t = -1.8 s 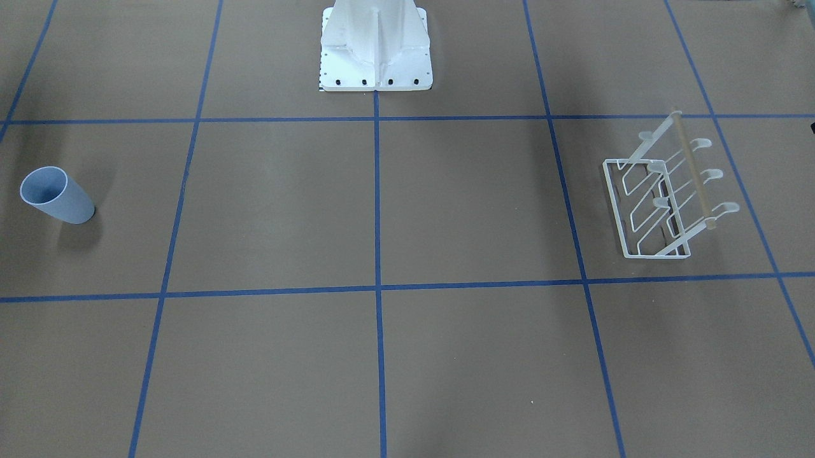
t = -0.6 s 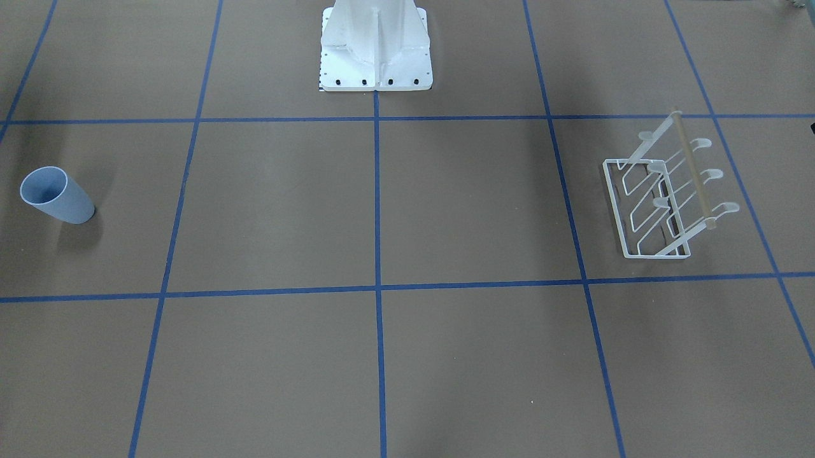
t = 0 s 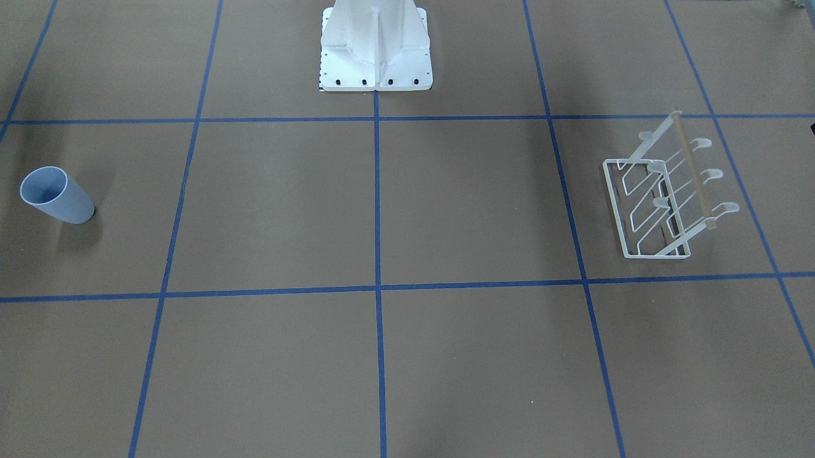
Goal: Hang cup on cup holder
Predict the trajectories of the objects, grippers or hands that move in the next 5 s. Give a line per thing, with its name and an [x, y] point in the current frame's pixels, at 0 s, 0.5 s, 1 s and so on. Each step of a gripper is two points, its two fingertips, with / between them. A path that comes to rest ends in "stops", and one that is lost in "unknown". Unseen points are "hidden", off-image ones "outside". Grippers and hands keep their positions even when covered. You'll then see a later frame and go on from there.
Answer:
robot's right gripper: outside outside outside outside outside outside [24, 172]/outside [29, 175]/outside [42, 177]/outside [33, 181]/[25, 182] [23, 173]/[21, 173]

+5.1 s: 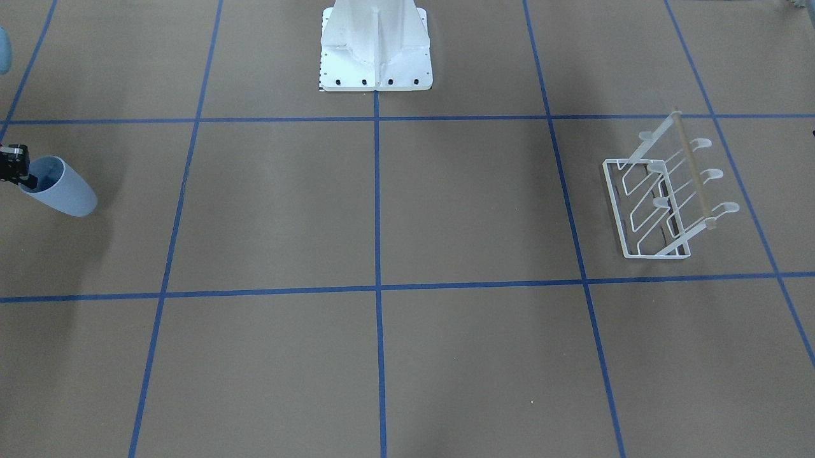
light blue cup: [59, 186] [57, 193] [76, 191] [110, 181] [181, 141] [246, 101] [276, 73] [305, 46] [329, 22] [349, 0] hidden
robot's left gripper: outside outside/[795, 140] [756, 169]/[711, 159] [631, 162]/[594, 151] [526, 132]/[490, 117] [453, 102]/[421, 83] [412, 81]/[397, 57] [406, 60]/[397, 30] [405, 27]/outside [400, 13]/outside outside
robot's right gripper: [21, 172]/[19, 172] [18, 176]/[16, 177] [43, 183]/[41, 184] [90, 170]/[89, 170] [163, 133]/[162, 134] [223, 95]/[222, 96] [264, 61]/[263, 62] [288, 35]/[288, 36] [305, 9]/[305, 10] outside outside

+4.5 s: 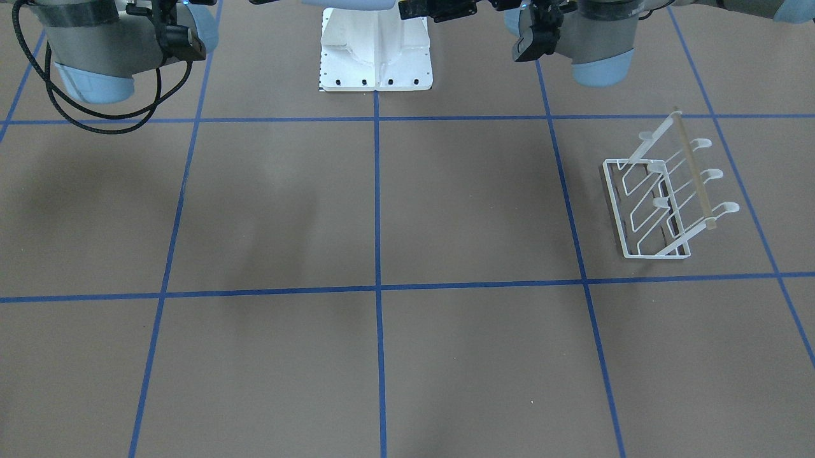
light blue cup: [349, 0] hidden hidden hidden hidden hidden hidden [375, 6] [415, 29] [454, 52] [507, 86]
robot's left gripper: [400, 13]/outside outside outside outside outside outside outside outside outside [423, 7]/outside [521, 94]/[521, 71]
robot's right gripper: outside outside outside outside outside outside outside [340, 3]/[340, 13] [315, 7]/[320, 41] [256, 36]/[265, 75] [166, 125]/[168, 157]

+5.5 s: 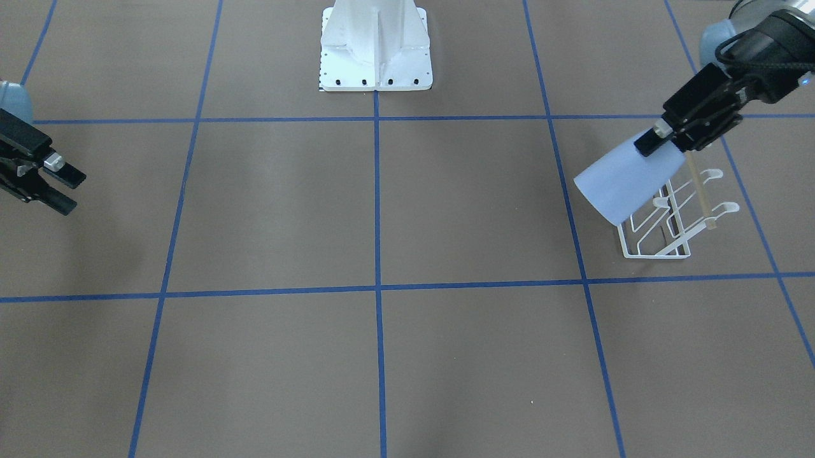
light blue cup: [628, 177] [651, 183] [675, 188] [698, 194] [684, 192] [683, 196] [673, 200] [664, 205] [654, 209] [643, 214] [641, 217]
robot's left gripper: [643, 167]/[629, 156] [724, 197]/[697, 190] [767, 206]/[729, 202] [736, 181]/[697, 179] [709, 178]/[671, 177] [710, 182]/[671, 181] [695, 187]/[658, 185] [686, 193]/[650, 192] [681, 198]/[645, 197] [688, 193]/[639, 190] [751, 180]/[698, 179]
robot's right gripper: [73, 183]/[66, 206] [14, 215]/outside outside outside outside stops

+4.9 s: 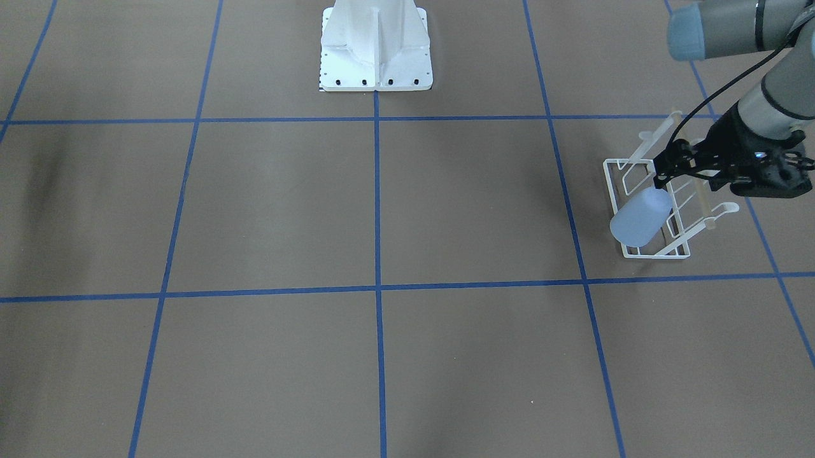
robot's left gripper: [736, 181]/[684, 179] outside/[762, 171] outside/[808, 164] outside outside outside outside outside stops

